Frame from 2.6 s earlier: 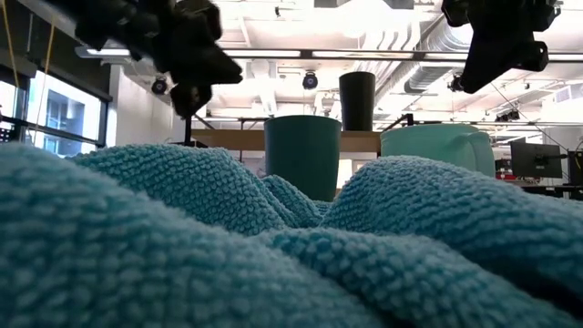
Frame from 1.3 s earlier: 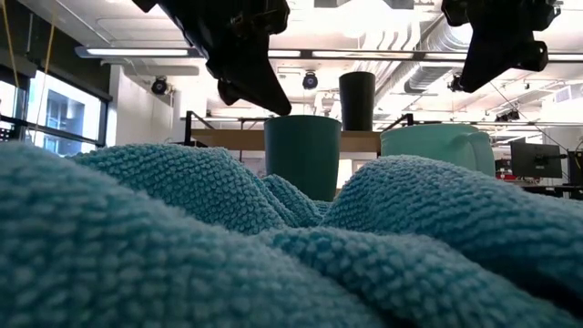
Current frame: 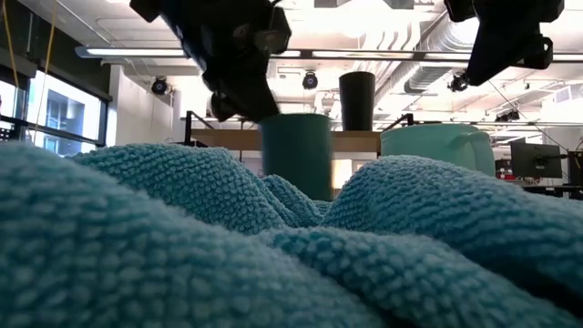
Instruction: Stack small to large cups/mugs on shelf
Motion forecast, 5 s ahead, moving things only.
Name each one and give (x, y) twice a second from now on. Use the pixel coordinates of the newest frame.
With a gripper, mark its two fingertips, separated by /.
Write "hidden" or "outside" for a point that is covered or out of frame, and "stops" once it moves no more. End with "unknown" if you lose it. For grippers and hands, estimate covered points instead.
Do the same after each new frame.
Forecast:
dark teal cup: (297, 159) (295, 160) (299, 162) (299, 162) (299, 162) (299, 162) (299, 162) (299, 162) (296, 162) (292, 162) (291, 148)
robot's left gripper: (283, 130)/(284, 128) (288, 131)/(289, 129) (308, 95)/(308, 93) (301, 108)/(302, 106) (300, 116)/(302, 108) (303, 131)/(305, 124) (301, 133)/(303, 126) (296, 136)/(298, 131) (296, 140)/(296, 139) (296, 139)/(296, 139) (303, 102)/(303, 102)
robot's right gripper: (466, 96)/(468, 101) (465, 94)/(467, 99) (464, 92)/(467, 97) (472, 86)/(474, 92) (474, 85)/(476, 91) (473, 84)/(475, 90) (471, 83)/(473, 89) stops

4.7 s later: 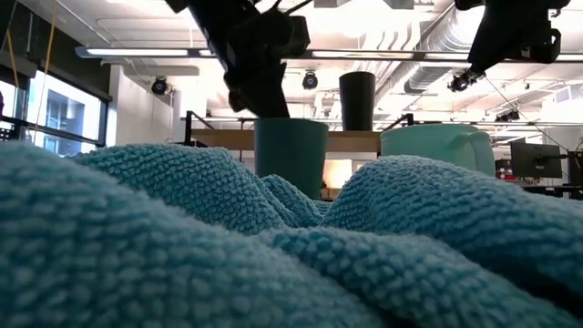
dark teal cup: (291, 162) (292, 138) (294, 115) (295, 91) (296, 86) (294, 95) (292, 101) stops
robot's left gripper: (292, 133)/(292, 133) (303, 89)/(303, 89) (293, 75)/(293, 75) (287, 78)/(287, 78) (286, 72)/(286, 72) (285, 83)/(285, 83) (283, 87)/(283, 87) (283, 88)/(283, 88) (282, 90)/(282, 90) (283, 89)/(283, 89) (284, 98)/(284, 98)
robot's right gripper: (467, 81)/(469, 87) (471, 80)/(473, 86) (476, 74)/(478, 81) (474, 74)/(476, 81) (471, 69)/(473, 76) stops

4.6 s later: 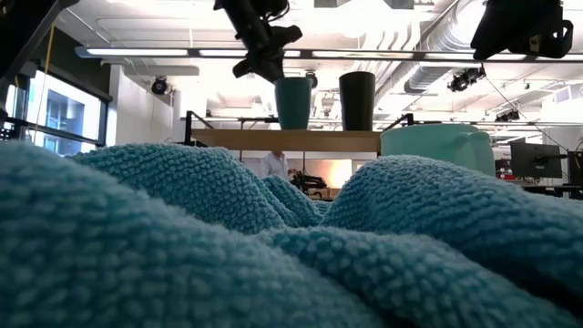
robot's left gripper: (284, 91)/(284, 91) (284, 98)/(284, 98) (285, 97)/(286, 97) (285, 97)/(287, 96) (283, 98)/(288, 95) (282, 99)/(290, 95) (278, 78)/(285, 73) (265, 44)/(269, 34) outside outside outside
robot's right gripper: (470, 67)/(472, 75) (469, 67)/(472, 74) (469, 67)/(472, 74) (469, 67)/(472, 74) (470, 67)/(472, 74) (470, 67)/(473, 74) (508, 93)/(510, 99) (541, 138)/(542, 141) (560, 168)/(563, 171) (522, 192)/(524, 196) (488, 183)/(490, 187)

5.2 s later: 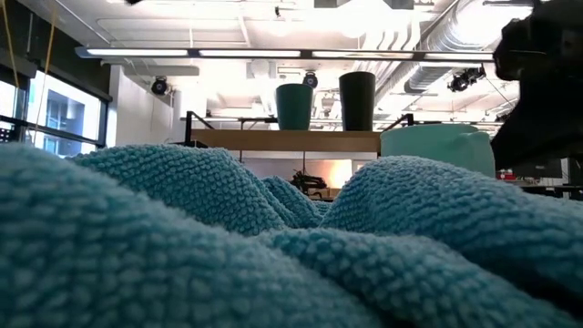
mint green mug: (435, 172) (394, 172) (357, 173) (332, 174) (293, 175) (268, 176) stops
robot's left gripper: outside (146, 28)/(142, 3) (146, 30)/(142, 6) (148, 45)/(149, 25) (141, 55)/(144, 37) (137, 89)/(141, 70) (172, 93)/(177, 75) (191, 124)/(199, 112) (226, 128)/(236, 116) (247, 138)/(258, 130) (245, 151)/(256, 145)
robot's right gripper: (476, 181)/(478, 186) (434, 172)/(436, 178) (389, 163)/(391, 168) (370, 164)/(372, 169) (299, 192)/(302, 197) (270, 171)/(273, 175) (274, 122)/(275, 131) outside outside outside outside

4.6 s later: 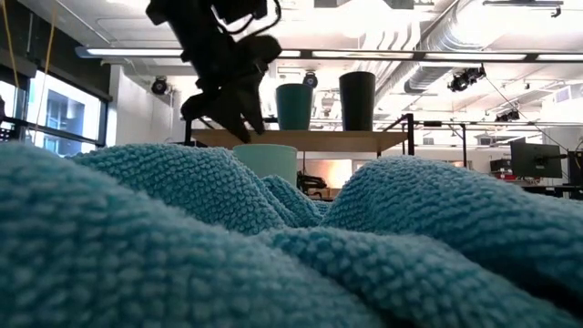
robot's left gripper: (250, 142)/(262, 134) (243, 152)/(254, 146) (241, 160)/(253, 155) (245, 163)/(247, 163) (238, 164)/(238, 164) (245, 159)/(250, 157) (246, 151)/(257, 142) (272, 121)/(264, 119) (274, 155)/(264, 158) (284, 151)/(279, 153) (278, 154)/(277, 154)

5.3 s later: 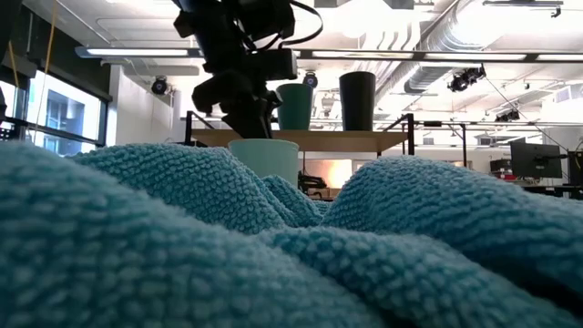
mint green mug: (261, 174) (255, 174) (237, 166) (232, 140) (227, 117) (231, 104) (236, 104) (240, 108) stops
robot's left gripper: (273, 157)/(271, 157) (269, 158)/(269, 158) (245, 151)/(245, 151) (252, 113)/(252, 113) (235, 103)/(235, 103) (240, 85)/(240, 85) (239, 90)/(239, 90) (236, 97)/(236, 97) stops

